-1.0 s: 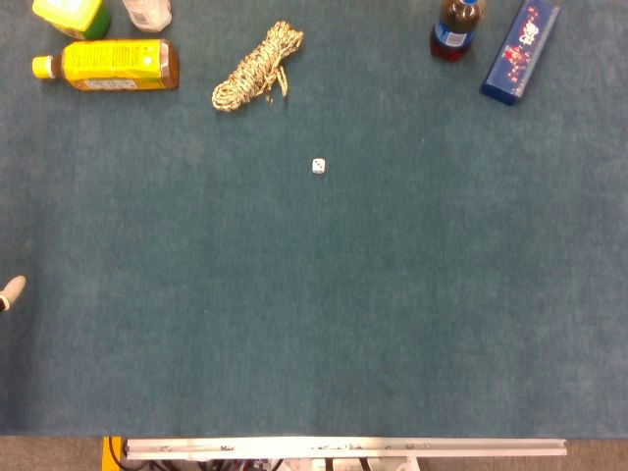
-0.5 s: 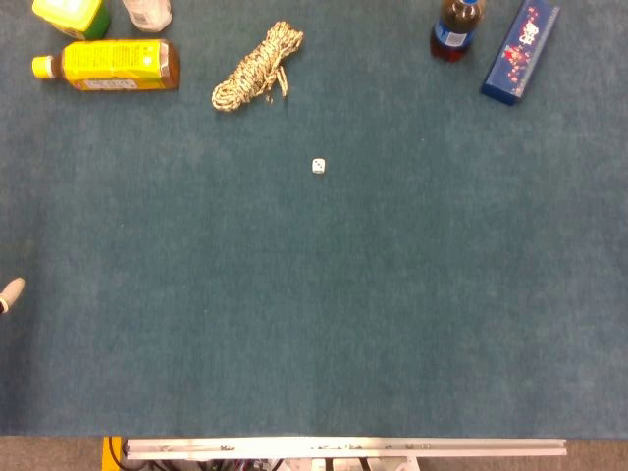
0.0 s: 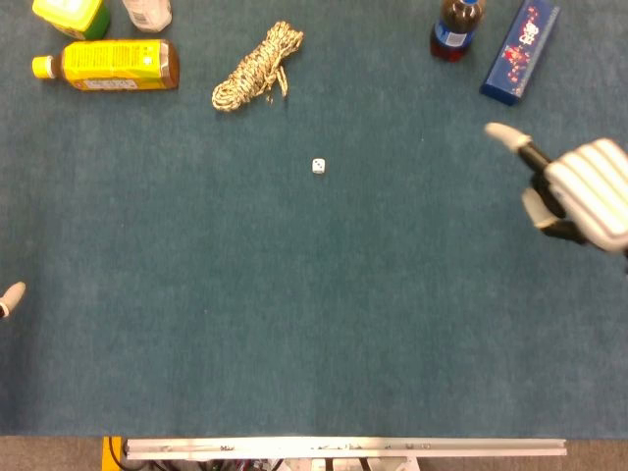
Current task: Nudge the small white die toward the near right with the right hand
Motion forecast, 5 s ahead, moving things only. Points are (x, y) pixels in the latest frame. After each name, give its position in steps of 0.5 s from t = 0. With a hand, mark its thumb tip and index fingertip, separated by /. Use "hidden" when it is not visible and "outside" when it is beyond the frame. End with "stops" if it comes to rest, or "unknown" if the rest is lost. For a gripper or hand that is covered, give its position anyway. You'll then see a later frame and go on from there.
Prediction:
small white die: (318, 166) (318, 166) (318, 166) (318, 166) (318, 166) (318, 167) (321, 177) (327, 193) (328, 194) (335, 197) (349, 204)
right robot hand: (527, 193)/(489, 129) (431, 167)/(385, 122) (378, 168)/(344, 143) (354, 164)/(325, 145) (342, 169)/(317, 151) (339, 174)/(316, 158) (342, 183)/(318, 169) (345, 201)/(319, 188) (345, 203)/(318, 189) (352, 205)/(325, 192) (371, 211)/(345, 197)

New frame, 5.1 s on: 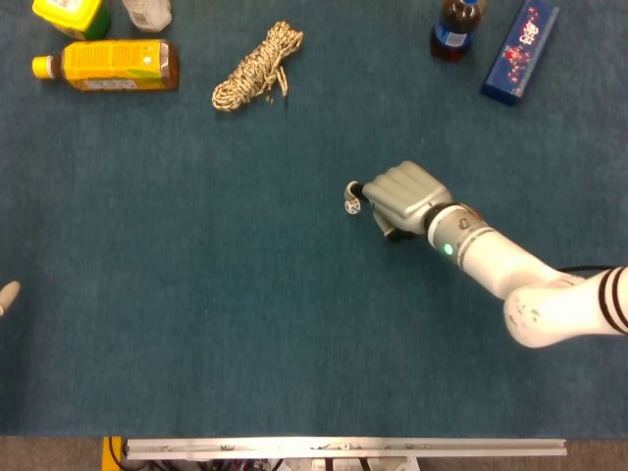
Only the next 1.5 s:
left robot hand: (16, 285)/(0, 245) (16, 285)/(0, 245) (21, 283)/(0, 243) (28, 283)/(0, 241)
right robot hand: (376, 212)/(349, 198) (391, 201)/(361, 183) (507, 181)/(482, 127) outside

